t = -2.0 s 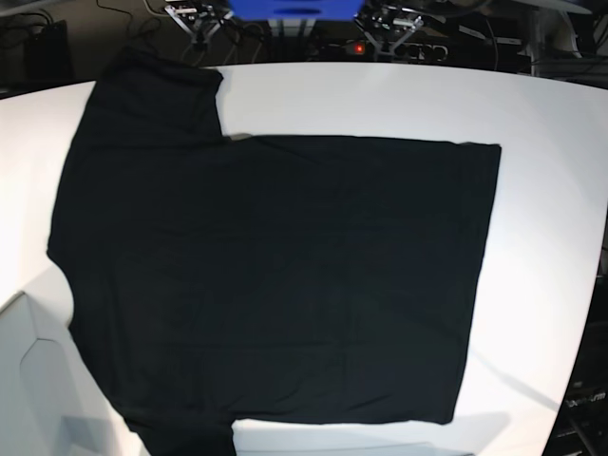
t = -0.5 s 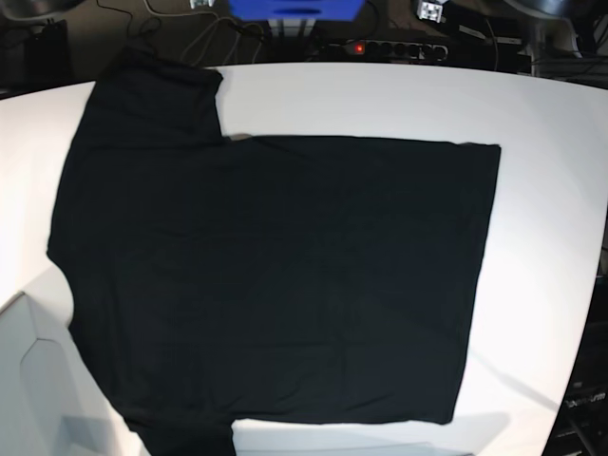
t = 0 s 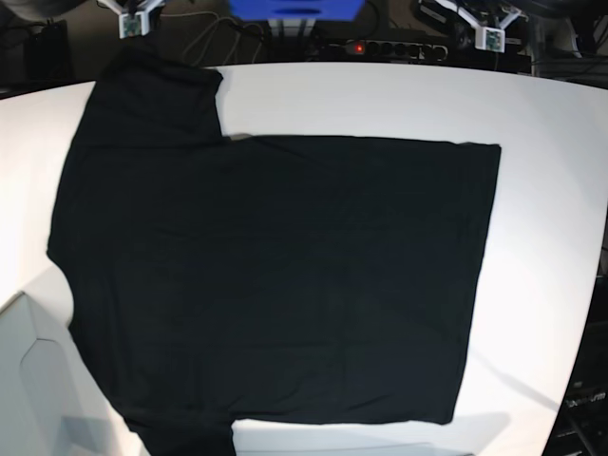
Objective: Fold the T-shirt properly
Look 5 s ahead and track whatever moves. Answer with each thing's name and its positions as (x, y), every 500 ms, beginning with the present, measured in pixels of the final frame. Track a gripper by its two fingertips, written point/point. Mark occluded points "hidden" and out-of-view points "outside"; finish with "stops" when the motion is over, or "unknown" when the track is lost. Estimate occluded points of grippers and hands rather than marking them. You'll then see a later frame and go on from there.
black T-shirt: (259, 266) (259, 266) (259, 266) (259, 266) (261, 263) (263, 260) (262, 258) (263, 251) (268, 273) (272, 306) (274, 313)
robot's left gripper: (456, 40)/(456, 40) (540, 119)/(501, 125) (522, 149)/(489, 163) (493, 150)/(475, 156) (479, 146)/(478, 146) (489, 136)/(488, 136) (489, 133)/(488, 133) (493, 129)/(492, 130) (520, 169)/(519, 170) (530, 231)/(529, 231) (522, 265)/(521, 266)
robot's right gripper: (154, 27)/(153, 27) (162, 76)/(134, 78) (160, 90)/(132, 92) (159, 96)/(131, 98) (118, 122)/(87, 123) (102, 131)/(74, 131) (99, 134)/(76, 133) (75, 136)/(73, 136) (64, 189)/(63, 189) (77, 261)/(75, 261) (85, 291)/(83, 291)

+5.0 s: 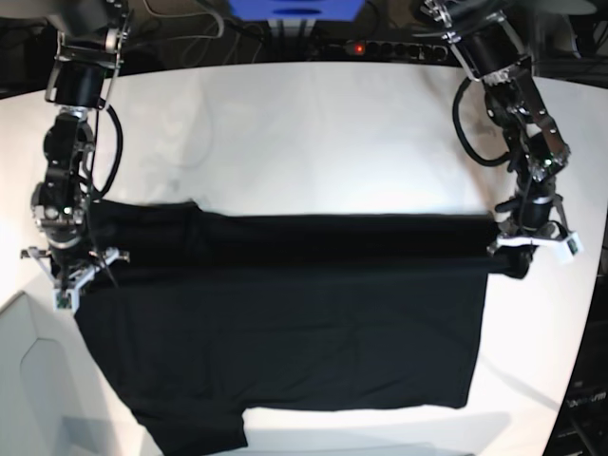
robot's left gripper: (522, 265)/(521, 266) (521, 274)/(520, 274) (508, 271)/(495, 277) (521, 232)/(492, 250) (503, 232)/(480, 249) (488, 235)/(487, 236) (489, 233)/(488, 234) (490, 232)/(489, 232) (490, 229)/(489, 230) (500, 215)/(499, 216) (519, 264)/(518, 265)
robot's right gripper: (85, 291)/(83, 291) (96, 314)/(95, 314) (105, 312)/(94, 312) (111, 294)/(87, 295) (100, 270)/(72, 271) (63, 242)/(36, 238) (52, 265)/(24, 261) (76, 242)/(49, 239) (83, 236)/(77, 237) (81, 215)/(77, 216) (45, 278)/(41, 278)

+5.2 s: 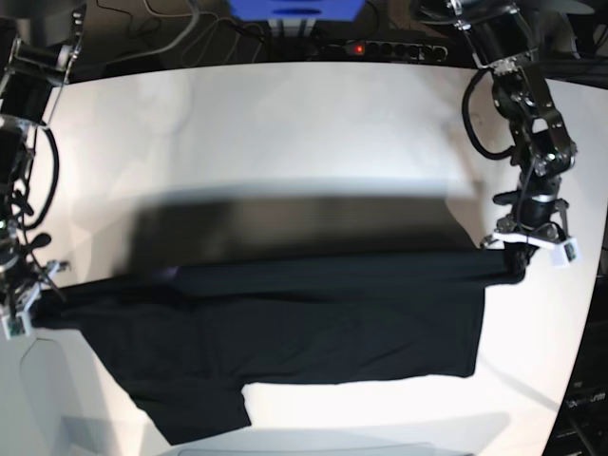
black T-shirt: (270, 324) (270, 318) (270, 312) (269, 287) (269, 249) (269, 226) (270, 206) (270, 195) stops
robot's left gripper: (518, 269)/(517, 269) (513, 258)/(511, 259) (510, 244)/(508, 245) (514, 229)/(513, 230) (504, 160)/(503, 161) (505, 124)/(503, 124) (510, 111)/(508, 112) (512, 100)/(505, 103) (559, 127)/(530, 144) (567, 196)/(540, 217) (532, 258)/(500, 274)
robot's right gripper: (33, 310)/(29, 310) (36, 316)/(33, 317) (36, 294)/(32, 295) (36, 272)/(33, 272) (47, 178)/(44, 179) (53, 145)/(49, 146) (57, 112)/(54, 113) (63, 108)/(49, 111) (49, 153)/(26, 155) (65, 246)/(40, 247) (114, 301)/(89, 302)

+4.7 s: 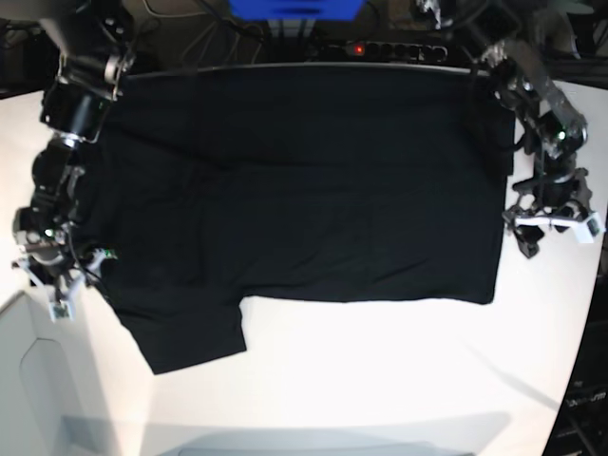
black T-shirt: (270, 195) (270, 195) (270, 195) (270, 195) (270, 194) (273, 185) (280, 164) (281, 147) (280, 140) (280, 135) (280, 132)
robot's left gripper: (558, 230)/(529, 251) (532, 270)/(502, 287) (509, 272)/(479, 285) (491, 285)/(463, 293) (477, 290)/(476, 290) (497, 287)/(495, 287) (512, 242)/(511, 243) (521, 186)/(519, 186) (516, 160)/(515, 160) (514, 141)/(512, 141) (512, 142)/(511, 142)
robot's right gripper: (89, 278)/(63, 280) (112, 305)/(88, 305) (122, 297)/(99, 296) (123, 295)/(102, 294) (113, 295)/(111, 295) (98, 301)/(95, 301) (88, 259)/(85, 259) (81, 216)/(78, 217) (85, 186)/(83, 187) (83, 173)/(80, 174) (93, 167)/(72, 171)

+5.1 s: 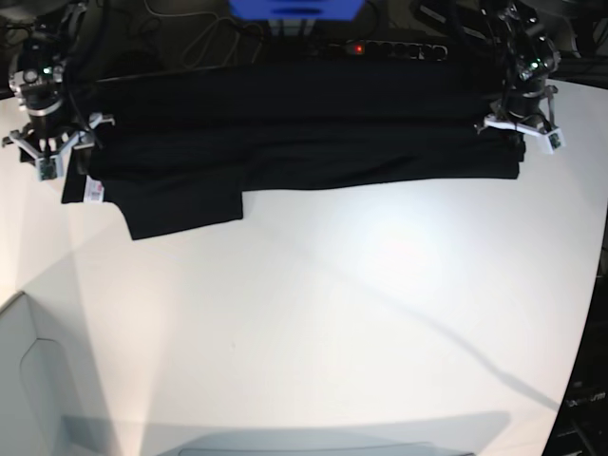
robot's left gripper: (512, 142)/(511, 142) (512, 141)/(511, 142) (512, 141)/(511, 141) (513, 140)/(511, 141) (513, 141)/(512, 142) (515, 146)/(514, 146) (516, 145)/(515, 145) (530, 142)/(511, 150) (540, 137)/(511, 148) (538, 118)/(511, 130) (527, 117)/(504, 127)
robot's right gripper: (85, 171)/(58, 176) (99, 207)/(70, 215) (143, 225)/(117, 232) (135, 226)/(134, 226) (127, 197)/(125, 198) (101, 146)/(99, 146) (89, 139)/(87, 139) (94, 142)/(70, 145) (129, 141)/(102, 145) (137, 135)/(112, 138) (138, 138)/(113, 142)

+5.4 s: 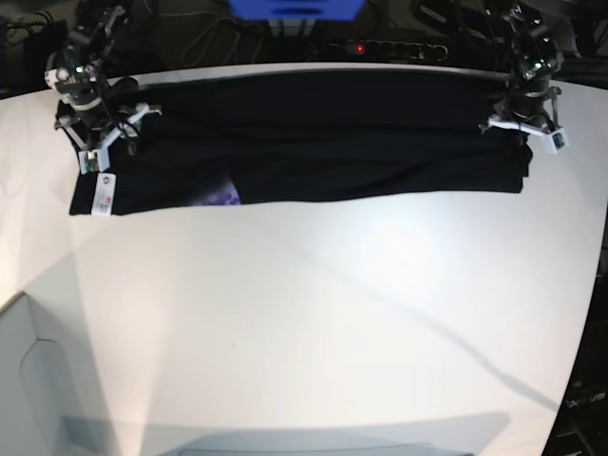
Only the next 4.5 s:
black T-shirt: (293, 140) (272, 147) (251, 152) (232, 154) (223, 155) stops
robot's left gripper: (512, 135)/(508, 137) (511, 172)/(507, 173) (357, 169)/(353, 168) (286, 173)/(282, 172) (239, 168)/(235, 165) (240, 173)/(223, 160) (315, 195)/(284, 177) (240, 154)/(217, 129) (281, 171)/(255, 146) (377, 178)/(348, 166)
robot's right gripper: (138, 148)/(113, 151) (136, 155)/(111, 157) (136, 154)/(112, 157) (136, 156)/(111, 159) (135, 157)/(111, 160) (135, 157)/(111, 160) (135, 160)/(111, 163) (131, 162)/(106, 165) (101, 185)/(69, 187) (106, 177)/(76, 178)

